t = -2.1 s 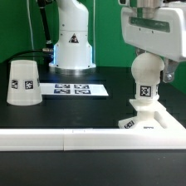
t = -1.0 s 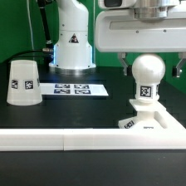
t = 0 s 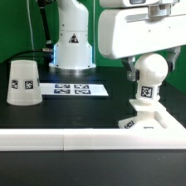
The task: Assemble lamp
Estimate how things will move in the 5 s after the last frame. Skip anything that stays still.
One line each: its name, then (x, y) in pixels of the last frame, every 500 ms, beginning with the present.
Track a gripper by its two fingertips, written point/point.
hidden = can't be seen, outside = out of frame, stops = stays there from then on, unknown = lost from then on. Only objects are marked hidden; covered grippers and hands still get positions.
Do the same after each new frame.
gripper: (137, 79)/(165, 72) (144, 80)/(158, 72) (149, 80)/(155, 72) (148, 79)/(154, 72) (140, 78)/(159, 74) (135, 77)/(163, 75) (132, 75)/(164, 76) (131, 75)/(162, 78) (137, 73)/(162, 79) (140, 73)/(158, 80) (142, 73)/(167, 80)

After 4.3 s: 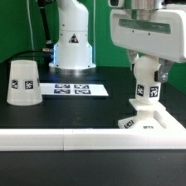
white lamp bulb: (149, 78) (150, 78) (151, 78) (152, 78) (151, 78) (151, 78) (151, 78) (151, 78) (150, 78) (147, 78) (144, 78)
white lamp base: (145, 119) (145, 119) (145, 119) (145, 119) (145, 119) (145, 119) (145, 119) (145, 119) (144, 119) (141, 119) (138, 119)
gripper: (138, 73)/(158, 80) (140, 73)/(160, 81) (142, 71)/(175, 76) (136, 74)/(174, 75) (135, 77)/(172, 74) (137, 79)/(162, 72) (143, 80)/(154, 72) (151, 81)/(150, 73) (151, 81)/(147, 74) (146, 81)/(145, 75) (134, 80)/(148, 76)

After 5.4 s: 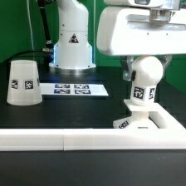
white lamp bulb: (146, 79) (146, 79) (147, 79) (149, 80) stops
white lamp base: (139, 119) (140, 119) (142, 119) (145, 119) stops
gripper: (132, 79)/(154, 77) (130, 78)/(159, 79) (132, 78)/(163, 80) (135, 78)/(165, 81) (139, 77)/(164, 82) (146, 77)/(159, 82) (144, 76)/(165, 83) (139, 77)/(172, 81) (133, 79)/(171, 79) (134, 80)/(167, 77) (138, 82)/(161, 77)

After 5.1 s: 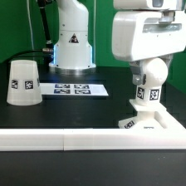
gripper: (141, 83)/(160, 77) (151, 85)/(157, 78) (153, 85)/(155, 79) (149, 85)/(156, 79) (142, 83)/(163, 80) (137, 82)/(166, 82) (133, 81)/(166, 83) (132, 80)/(163, 84) (135, 80)/(160, 84) (144, 79)/(159, 83) (143, 79)/(161, 84)

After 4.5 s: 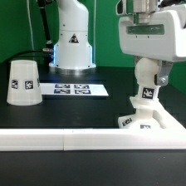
gripper: (144, 79)/(159, 83) (143, 79)/(161, 84) (142, 72)/(171, 75) (142, 72)/(171, 75) (128, 73)/(163, 75) (124, 73)/(159, 76) (89, 74)/(122, 75) (63, 73)/(95, 75) (36, 71)/(69, 72) (28, 68)/(60, 69) (30, 67)/(60, 68)

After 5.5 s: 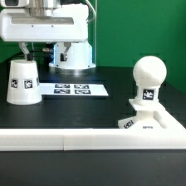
white lamp shade: (24, 83) (24, 83) (24, 83) (27, 82) (28, 81) (52, 74) (70, 68) (84, 62) (103, 46) (128, 25) (147, 32)
gripper: (31, 60)/(59, 61) (29, 62)/(57, 62) (28, 67)/(55, 67) (35, 67)/(47, 67) (40, 67)/(42, 67) (62, 61)/(64, 61) (98, 43)/(100, 43) (107, 40)/(109, 40) (120, 26)/(122, 26) outside (169, 7)/(172, 7)

